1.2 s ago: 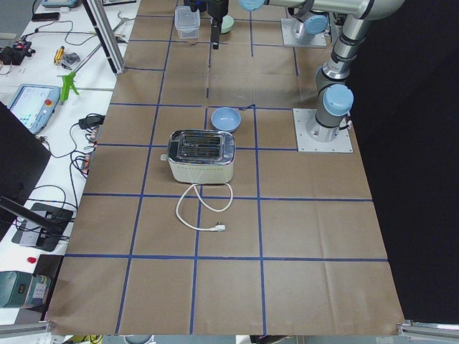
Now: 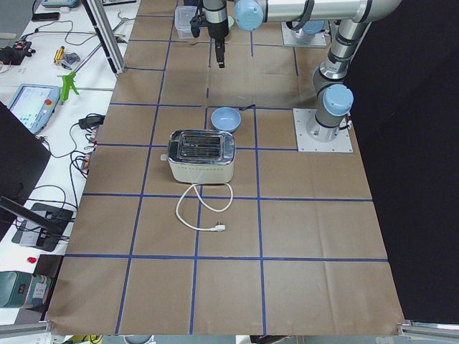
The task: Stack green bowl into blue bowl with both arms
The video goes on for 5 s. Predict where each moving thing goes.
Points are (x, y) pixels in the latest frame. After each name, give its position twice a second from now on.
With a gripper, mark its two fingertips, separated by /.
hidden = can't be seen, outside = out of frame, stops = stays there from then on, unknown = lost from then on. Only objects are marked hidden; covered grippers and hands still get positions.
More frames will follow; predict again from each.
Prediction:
blue bowl: (226, 120) (226, 120) (226, 120) (222, 113) (214, 101) (209, 90) (209, 80) (209, 71) stops
left gripper: (222, 68)/(222, 64) (222, 88)/(222, 84) (223, 108)/(222, 104) (220, 109)/(219, 105) (213, 94)/(212, 91) (210, 82)/(209, 79) (210, 73)/(210, 70) (211, 64)/(211, 60) (211, 54)/(211, 51) (212, 44)/(212, 41) (214, 48)/(214, 45)
right gripper: outside outside outside outside outside (224, 20)/(223, 17) (223, 19)/(223, 16) (222, 18)/(222, 15) (219, 17)/(219, 14) (214, 15)/(214, 12) (211, 25)/(212, 23)

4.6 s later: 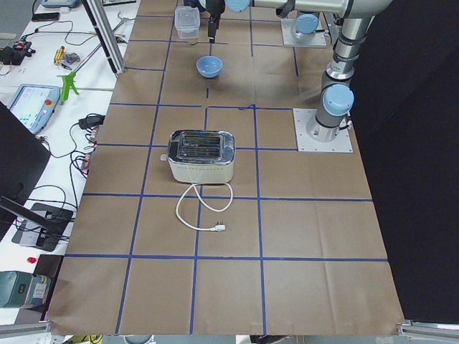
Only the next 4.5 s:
green bowl: hidden hidden (202, 48) (206, 56) (208, 61) stops
left gripper: (212, 43)/(212, 40) (214, 48)/(214, 46) (216, 54)/(216, 51) stops
right gripper: (213, 14)/(213, 11) (211, 27)/(211, 24) (208, 39)/(210, 37) (211, 48)/(212, 45) (210, 48)/(211, 45) (205, 40)/(206, 37) outside outside outside outside

